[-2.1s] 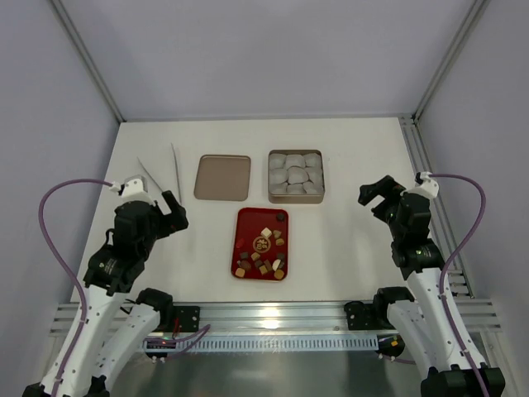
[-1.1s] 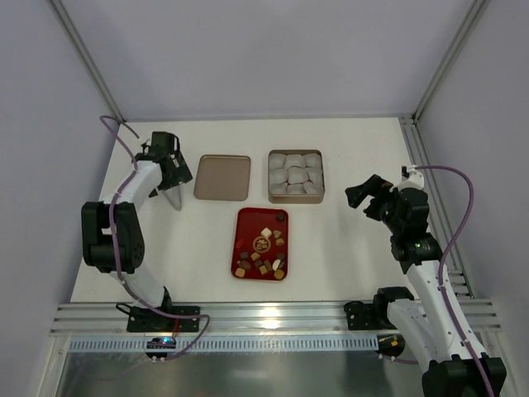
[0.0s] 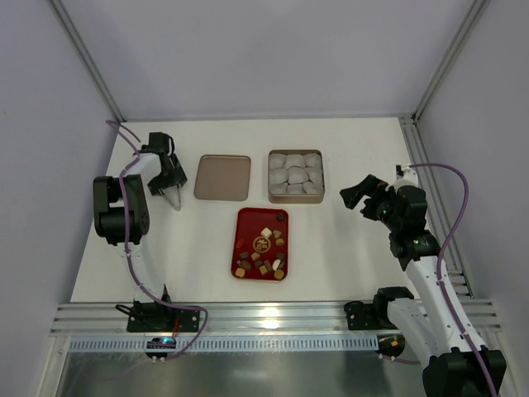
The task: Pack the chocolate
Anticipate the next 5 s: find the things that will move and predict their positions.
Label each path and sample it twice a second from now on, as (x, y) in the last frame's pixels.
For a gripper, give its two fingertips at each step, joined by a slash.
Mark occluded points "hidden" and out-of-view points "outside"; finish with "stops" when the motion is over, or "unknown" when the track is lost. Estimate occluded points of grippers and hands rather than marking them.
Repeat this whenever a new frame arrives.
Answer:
metal tongs: (166, 177) (167, 179) (165, 156) (189, 170) (216, 201) (242, 234) (254, 250) (261, 253) stops
robot's left gripper: (162, 194)/(181, 186) (167, 192)/(176, 188) (164, 173)/(174, 169) (180, 179)/(191, 177) (205, 207)/(215, 207) (236, 241)/(245, 244) (246, 257)/(255, 261) (252, 259)/(260, 263) (255, 258)/(263, 263) stops

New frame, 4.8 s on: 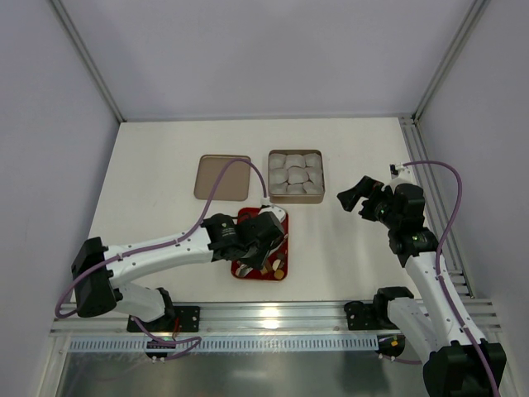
metal tongs: (264, 254) (260, 250) (260, 226) (269, 168) (272, 161) (272, 162) (271, 160) (266, 173) (243, 218) (228, 245) (226, 252)
caramel-coloured chocolate: hidden hidden (276, 206) hidden hidden hidden hidden (278, 161) stops
robot's left gripper: (257, 259)/(263, 262) (254, 256)/(259, 259) (253, 232)/(259, 234) (266, 174)/(271, 176) (267, 171)/(272, 173) (266, 172)/(271, 173) (265, 169)/(272, 171) (260, 179)/(268, 181) (234, 227)/(242, 231) (218, 254)/(227, 258) (216, 258)/(225, 262)

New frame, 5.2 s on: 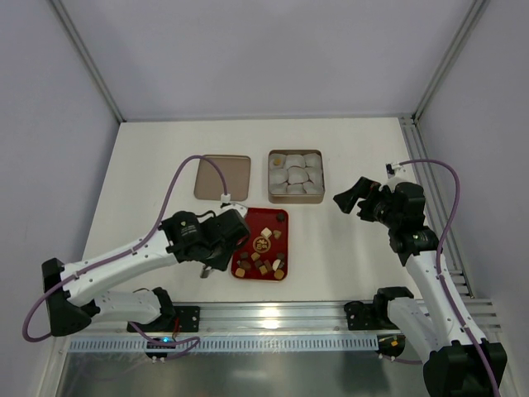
metal tongs: (226, 252) (228, 254) (229, 255) (230, 255) (233, 251) (247, 229) (271, 190) (288, 161) (288, 162) (289, 163) (276, 176)
robot's left gripper: (216, 259)/(225, 262) (218, 259)/(227, 263) (219, 260)/(228, 264) (220, 260)/(228, 264) (224, 258)/(230, 261) (234, 245)/(240, 248) (267, 193)/(274, 195) (279, 169)/(284, 171) (280, 168)/(287, 170) (280, 171)/(290, 174) (276, 163)/(287, 166)

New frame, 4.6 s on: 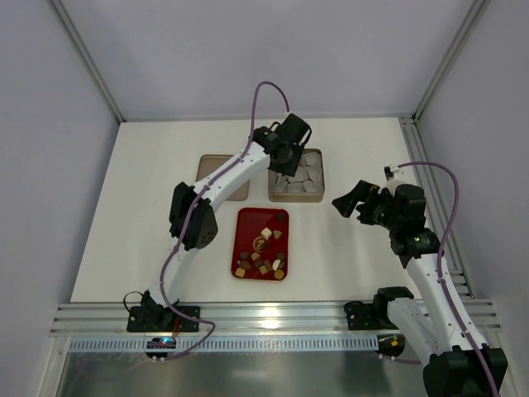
metal tongs: (289, 164) (272, 179) (256, 201) (244, 235) (247, 242) (250, 242) (250, 241) (251, 237) (266, 211) (292, 175) (303, 162)
robot's left gripper: (281, 170)/(290, 174) (272, 164)/(282, 168) (243, 218)/(254, 223) (227, 246)/(238, 251) (237, 246)/(248, 251) (240, 246)/(250, 252) (242, 247)/(248, 251) (243, 242)/(249, 246) (254, 221)/(261, 224) (288, 177)/(294, 180) (299, 168)/(305, 170)

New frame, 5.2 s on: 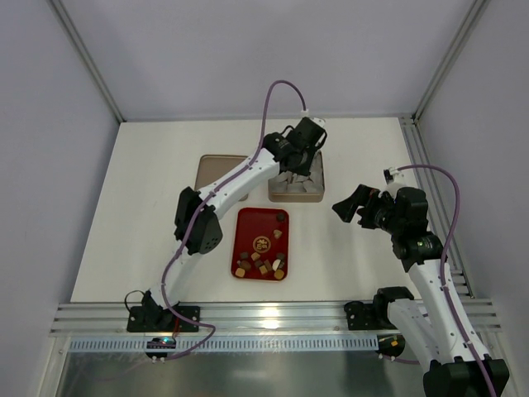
metal tongs: (303, 161) (303, 164) (303, 161) (273, 189) (244, 225) (232, 247) (230, 256) (230, 261) (231, 262) (233, 256) (254, 220)
tan square chocolate: (255, 256) (255, 256) (255, 256) (255, 256) (255, 256) (255, 256) (255, 256) (252, 253) (252, 249) (251, 242) hidden
robot's left gripper: (300, 168)/(306, 170) (298, 169)/(307, 172) (298, 168)/(307, 172) (272, 173)/(283, 176) (233, 230)/(243, 235) (225, 252)/(235, 258) (221, 261)/(231, 266) (221, 264)/(231, 271) (224, 267)/(230, 272) (226, 263)/(232, 267) (245, 228)/(250, 231)

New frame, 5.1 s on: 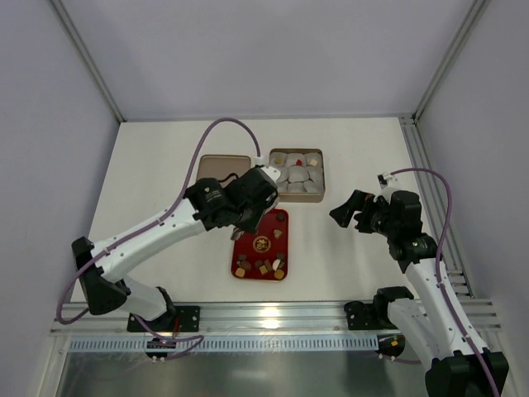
metal tongs: (256, 216) (274, 176) (274, 176) (272, 177) (256, 196) (233, 242) (241, 262) (250, 265) stops
robot's left gripper: (249, 221)/(255, 224) (269, 186)/(274, 188) (265, 186)/(273, 189) (264, 185)/(274, 189) (247, 201)/(257, 207) (223, 249)/(232, 256) (231, 265)/(239, 273) (240, 268)/(248, 276) (240, 267)/(247, 274) stops

